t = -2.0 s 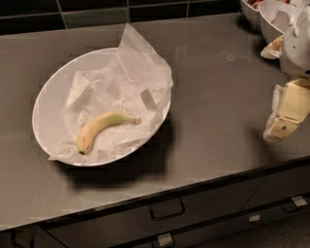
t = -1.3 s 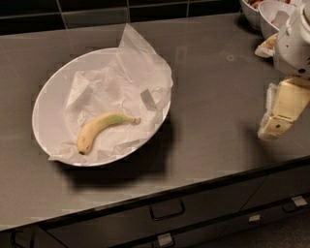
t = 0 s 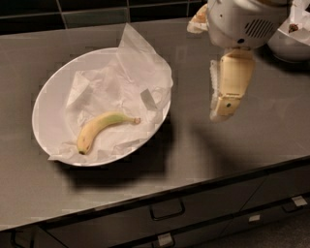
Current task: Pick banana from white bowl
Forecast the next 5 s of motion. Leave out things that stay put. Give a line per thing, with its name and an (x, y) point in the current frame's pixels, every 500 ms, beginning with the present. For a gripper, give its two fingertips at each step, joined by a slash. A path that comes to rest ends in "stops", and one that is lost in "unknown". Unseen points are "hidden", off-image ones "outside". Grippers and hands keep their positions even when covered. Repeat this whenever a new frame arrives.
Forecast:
robot gripper: (215, 119)/(189, 30) (188, 113)/(158, 29) (163, 109)/(131, 30) (149, 112)/(123, 41) (135, 119)/(118, 58) (129, 119)/(114, 62) (123, 117)/(111, 68) (119, 119)/(106, 73) (117, 120)/(106, 77) (116, 121)/(106, 80) (117, 123)/(107, 82)

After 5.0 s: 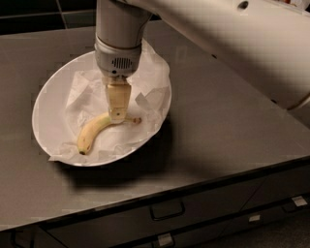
robot gripper: (117, 123)/(107, 82) (115, 123)/(107, 87) (114, 124)/(108, 92) (112, 129)/(106, 98) (108, 134)/(102, 102) (106, 136)/(101, 105) (106, 138)/(101, 107) (105, 133)/(102, 115) (105, 132)/(103, 118) (106, 130)/(104, 117) (110, 125)/(107, 110)

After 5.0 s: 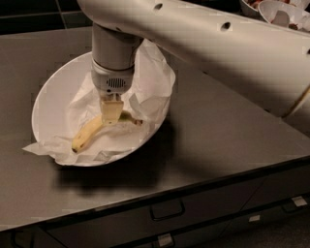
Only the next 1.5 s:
yellow banana: (102, 124) (104, 119) (106, 110) (107, 103)
robot gripper: (110, 125)/(107, 110) (114, 118)/(110, 101) (115, 111)/(109, 91) (115, 105)/(108, 84)

